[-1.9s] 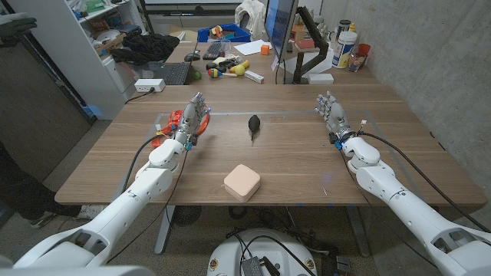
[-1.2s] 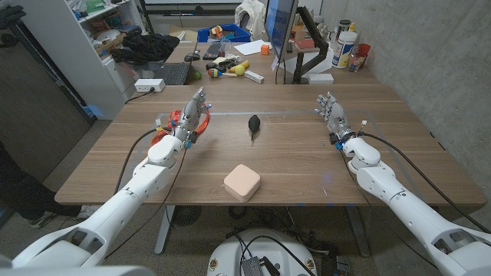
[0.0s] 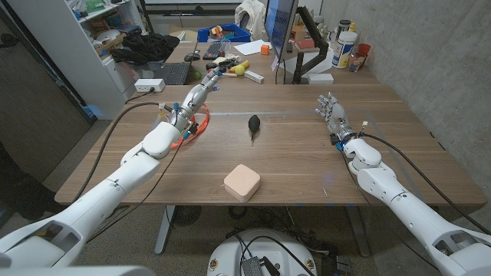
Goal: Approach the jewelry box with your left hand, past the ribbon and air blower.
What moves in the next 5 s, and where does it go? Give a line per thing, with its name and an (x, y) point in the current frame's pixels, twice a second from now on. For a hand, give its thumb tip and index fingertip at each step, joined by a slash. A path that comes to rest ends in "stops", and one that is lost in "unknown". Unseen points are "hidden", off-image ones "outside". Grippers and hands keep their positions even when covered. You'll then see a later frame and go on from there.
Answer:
left robot hand: (219, 88)/(220, 74) (223, 83)/(226, 68) (230, 78)/(233, 63) (236, 77)/(239, 63) (242, 80)/(246, 64) (249, 83)/(254, 65) (257, 88)/(264, 68) (262, 93)/(271, 72) (265, 99)/(277, 77) (269, 106)/(282, 84) (271, 114)/(285, 94)

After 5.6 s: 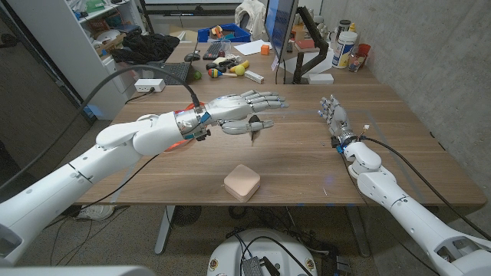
left robot hand: (273, 123)/(288, 105) (273, 130)/(288, 112) (272, 136)/(287, 119) (271, 140)/(286, 124) (270, 144)/(285, 129) (270, 148)/(284, 134) (268, 152)/(282, 139) (265, 156)/(280, 143) (263, 159)/(277, 147) (262, 163)/(275, 151) (260, 166)/(274, 154)

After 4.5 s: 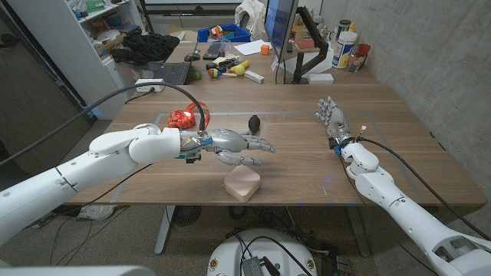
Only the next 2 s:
left robot hand: (262, 163)/(275, 151) (260, 166)/(274, 154) (260, 169)/(274, 157) (260, 172)/(273, 160) (260, 174)/(273, 163)

